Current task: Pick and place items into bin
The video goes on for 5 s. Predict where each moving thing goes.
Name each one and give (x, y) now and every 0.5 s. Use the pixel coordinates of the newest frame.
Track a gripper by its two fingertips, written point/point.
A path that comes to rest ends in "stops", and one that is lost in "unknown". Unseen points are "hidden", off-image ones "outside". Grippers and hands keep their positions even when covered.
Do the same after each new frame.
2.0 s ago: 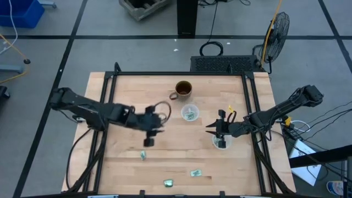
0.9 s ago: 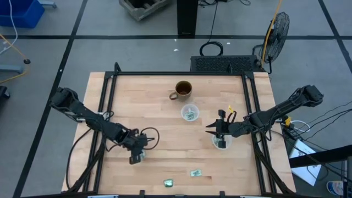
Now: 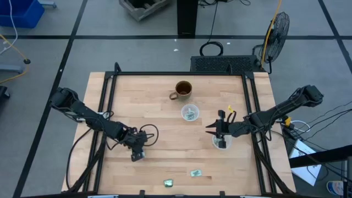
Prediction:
mint green wrapped packet: (196, 173) (196, 173) (196, 173) (196, 173) (196, 173) (197, 175) (197, 176) (196, 176) (197, 171) (212, 149) hidden
robot's left gripper: (142, 146)/(143, 152) (146, 146)/(146, 152) (151, 144)/(152, 150) (153, 143)/(153, 150) stops
robot's right gripper: (206, 131)/(206, 127) (199, 153)/(197, 147) (198, 174)/(195, 168) (199, 173)/(197, 167) (197, 169)/(197, 169) (198, 170)/(197, 168) (199, 173)/(197, 169) (198, 175)/(195, 171) (197, 169)/(197, 168) (215, 137)/(215, 137) (226, 134)/(226, 133)

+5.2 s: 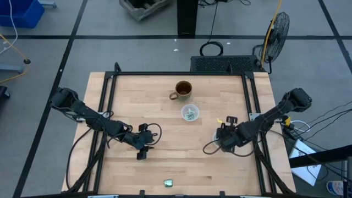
mint green wrapped packet: (168, 183) (168, 183) (168, 183) (168, 183) (168, 183) (168, 183) (168, 183) (168, 181) (167, 180) (166, 178) (170, 174)
robot's left gripper: (154, 141)/(154, 148) (156, 142)/(156, 149) (159, 158)/(157, 165) (165, 173)/(161, 180) (148, 147)/(147, 155) (147, 141)/(146, 148) (149, 139)/(149, 146) (153, 142)/(153, 149) (153, 144)/(154, 152) (152, 147)/(152, 155) (151, 149)/(151, 157)
robot's right gripper: (224, 134)/(224, 132) (208, 143)/(208, 139) (197, 151)/(196, 147) (197, 150)/(196, 146) (183, 172)/(180, 167) (175, 183)/(170, 177) (171, 181)/(167, 176) (171, 181)/(166, 175) (170, 184)/(165, 178) (169, 177)/(167, 173) (170, 174)/(170, 174)

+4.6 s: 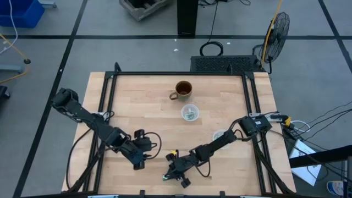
mint green wrapped packet: (166, 178) (171, 173) hidden (221, 140) hidden hidden hidden hidden hidden hidden hidden
robot's left gripper: (151, 148)/(152, 155) (151, 149)/(151, 157) (152, 149)/(152, 157) (154, 149)/(154, 157) (155, 146)/(155, 154) (145, 148)/(146, 155) (140, 149)/(142, 155) (141, 148)/(143, 153) (141, 148)/(142, 152) (143, 153)/(144, 156) (140, 155)/(140, 160)
robot's right gripper: (169, 176)/(167, 174) (172, 171)/(172, 171) (212, 146)/(212, 146) (226, 138)/(226, 137) (221, 142)/(221, 138) (212, 145)/(212, 141) (207, 148)/(207, 143) (207, 148)/(207, 143) (207, 149)/(206, 145) (203, 151)/(203, 146) (203, 150)/(202, 146)

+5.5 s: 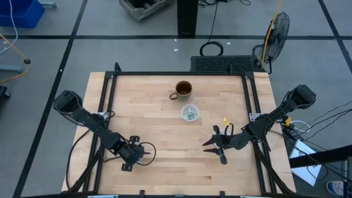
robot's left gripper: (139, 155)/(138, 160) (140, 156)/(140, 156) (166, 134)/(166, 134) (186, 113)/(186, 113) (193, 107)/(193, 110) (190, 104)/(191, 109) (162, 101)/(164, 105) (130, 101)/(132, 105) (138, 110)/(139, 113) (139, 116)/(139, 120) (136, 108)/(136, 113)
robot's right gripper: (203, 150)/(203, 146) (203, 150)/(203, 146) (201, 146)/(201, 141) (201, 144)/(201, 140) (201, 144)/(201, 139) (200, 144)/(200, 140) (210, 133)/(210, 129) (218, 129)/(218, 125) (219, 127)/(219, 123) (218, 126)/(218, 122) (219, 119)/(219, 116)

